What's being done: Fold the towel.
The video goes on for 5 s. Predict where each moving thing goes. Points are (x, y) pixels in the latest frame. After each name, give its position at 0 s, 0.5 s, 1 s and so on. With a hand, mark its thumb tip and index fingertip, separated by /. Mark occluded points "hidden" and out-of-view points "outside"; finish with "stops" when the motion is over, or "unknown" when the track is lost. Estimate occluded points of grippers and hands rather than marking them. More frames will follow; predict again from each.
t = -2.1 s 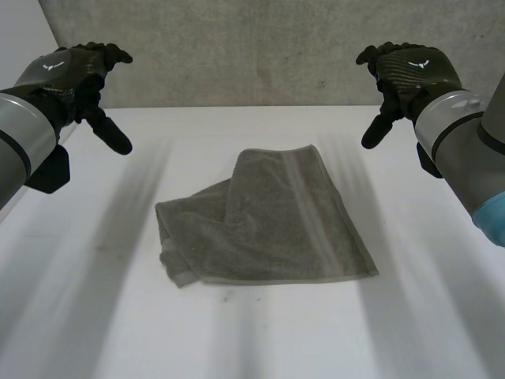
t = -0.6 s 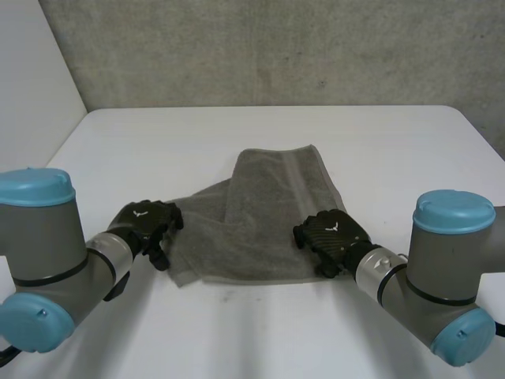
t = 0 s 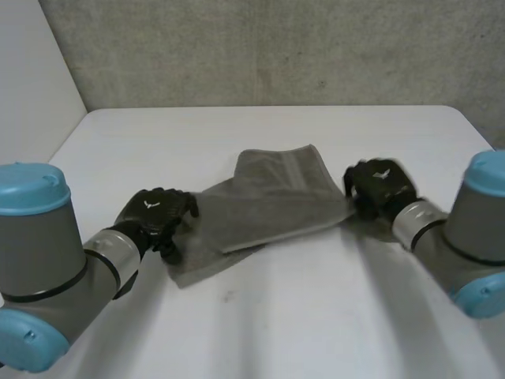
gray towel: (272, 212) (286, 205) (284, 206) (275, 212) (267, 219) (259, 221) (259, 221) (259, 219) (253, 221) (246, 196) (241, 103)
left black robot hand: (175, 260)/(196, 214) (196, 288)/(220, 242) (196, 269)/(211, 240) (170, 225)/(183, 203) (143, 180)/(155, 166) (161, 193)/(181, 143) (215, 217)/(238, 192) (205, 188)/(225, 164) (198, 194)/(216, 169) (193, 205)/(209, 178) outside
right black robot hand: (360, 212)/(349, 194) (396, 193)/(385, 176) (396, 194)/(385, 177) (394, 191)/(380, 177) (392, 187)/(375, 177) (369, 197)/(346, 147) (376, 240)/(348, 185) (384, 226)/(358, 170) (348, 219)/(325, 179) (310, 215)/(290, 190) outside

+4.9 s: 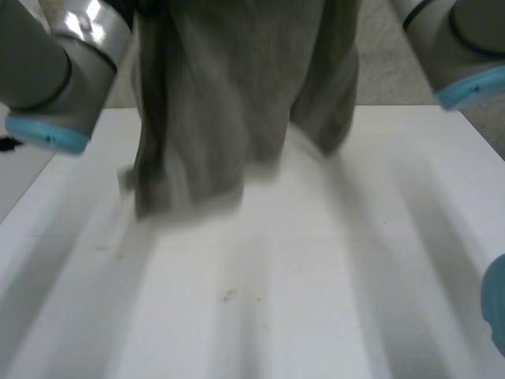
gray towel: (237, 87) (256, 170) (267, 180) (267, 176) (273, 192) (276, 202) (276, 202) (276, 202) (275, 203) (274, 203) (273, 196)
left black robot hand: outside (178, 204)/(193, 183) (177, 209)/(195, 184) (166, 193)/(184, 167) (175, 222)/(198, 181) (185, 233)/(212, 191) (192, 219)/(216, 195) (188, 214)/(205, 197) (178, 212)/(195, 195) (168, 208)/(185, 192) (137, 178)/(153, 161)
right black robot hand: outside (328, 190)/(311, 175) (327, 225)/(314, 206) (355, 223)/(346, 205) (397, 203)/(387, 187) (420, 195)/(409, 181) (415, 205)/(403, 191) (413, 212)/(401, 198) (413, 214)/(400, 200) (416, 212)/(403, 199) (430, 199)/(415, 187)

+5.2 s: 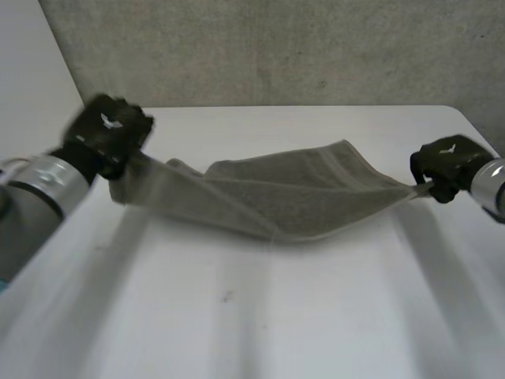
gray towel: (272, 193) (287, 212) (286, 149) (273, 88) (277, 184) (286, 215) (285, 207) (285, 205) (306, 208) (333, 212) (318, 214)
left black robot hand: (124, 167)/(140, 149) (121, 172)/(134, 159) (120, 174)/(129, 164) outside (128, 191)/(139, 177) (124, 178)/(134, 166) (148, 176)/(165, 133) (137, 206)/(157, 145) (133, 214)/(153, 149) stops
right black robot hand: (436, 194)/(421, 182) (448, 180)/(431, 168) (456, 171)/(438, 159) outside (420, 195)/(404, 180) (431, 190)/(410, 172) (414, 179)/(390, 136) (428, 219)/(398, 165) outside outside outside

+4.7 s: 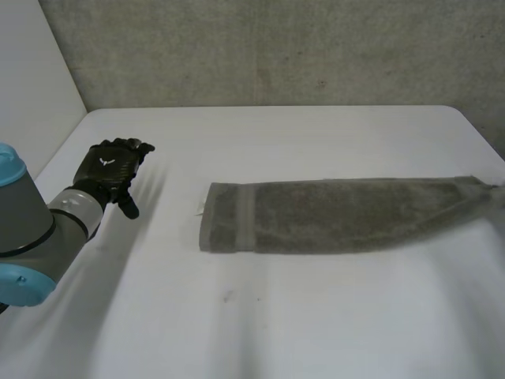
gray towel: (343, 213) (301, 215) (283, 216) (283, 216) (283, 216) (283, 216) (283, 216) (282, 215) (286, 213) (273, 219) (259, 224)
left black robot hand: (133, 215)/(152, 148) (133, 216)/(152, 151) (136, 219)/(155, 153) (215, 209)/(243, 142) (241, 216)/(265, 157) (251, 224)/(275, 165) (256, 235)/(279, 176) (218, 219)/(226, 161) (218, 223)/(230, 163) (226, 226)/(238, 165) (234, 229)/(246, 168)
right black robot hand: outside (228, 239)/(198, 205) (314, 236)/(283, 185) (356, 246)/(327, 187) (359, 247)/(334, 196) (358, 248)/(335, 199) (357, 248)/(336, 206) (356, 246)/(335, 211) (366, 216)/(350, 192) (331, 221)/(313, 181) (296, 225)/(275, 171)

